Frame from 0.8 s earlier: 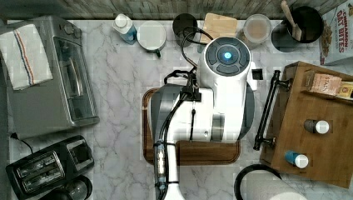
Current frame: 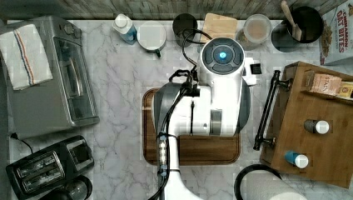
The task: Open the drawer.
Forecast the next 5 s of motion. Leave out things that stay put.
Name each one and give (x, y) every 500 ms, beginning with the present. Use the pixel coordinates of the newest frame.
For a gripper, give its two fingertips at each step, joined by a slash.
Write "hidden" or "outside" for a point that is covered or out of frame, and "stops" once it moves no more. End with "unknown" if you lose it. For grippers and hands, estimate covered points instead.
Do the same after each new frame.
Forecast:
gripper: (224, 97)/(202, 80) (237, 91)/(213, 80) (272, 98)/(248, 87) (297, 103)/(274, 89) (294, 102)/(267, 93) (283, 101)/(257, 94) (277, 100)/(253, 93) (272, 105)/(249, 97) (271, 108)/(249, 100) (272, 108)/(251, 100) (268, 107)/(247, 100)

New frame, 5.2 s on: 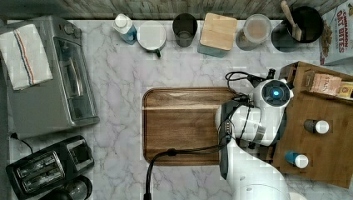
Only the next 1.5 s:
wooden drawer with black handle: (304, 119) (291, 116) (274, 110) (263, 108)
gripper: (265, 107)/(243, 100) (252, 104)/(231, 97) (234, 99)/(213, 91) (223, 96)/(202, 88)

